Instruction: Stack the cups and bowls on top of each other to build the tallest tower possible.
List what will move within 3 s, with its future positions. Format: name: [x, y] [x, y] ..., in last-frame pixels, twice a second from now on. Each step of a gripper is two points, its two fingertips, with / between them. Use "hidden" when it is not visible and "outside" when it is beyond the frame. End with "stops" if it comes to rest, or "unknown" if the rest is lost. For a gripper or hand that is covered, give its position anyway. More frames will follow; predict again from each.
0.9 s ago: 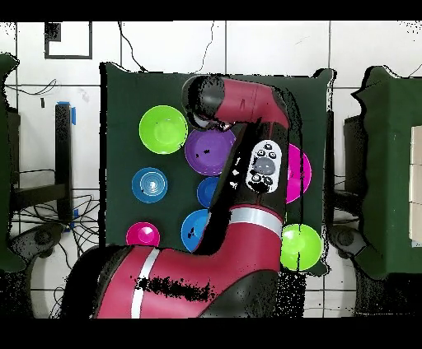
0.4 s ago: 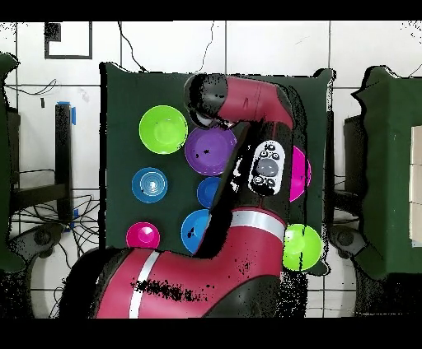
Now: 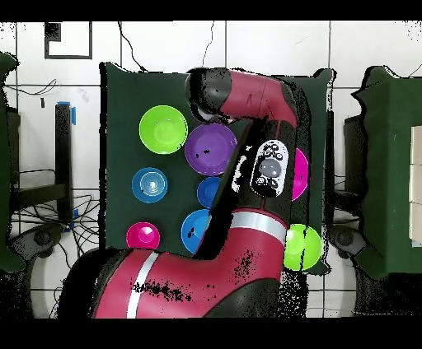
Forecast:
robot gripper: [206, 119]/[222, 122] [206, 117]/[222, 119] [207, 114]/[222, 117] [207, 114]/[221, 116] [203, 115]/[218, 118] [200, 115]/[215, 117] [199, 112]/[214, 115]

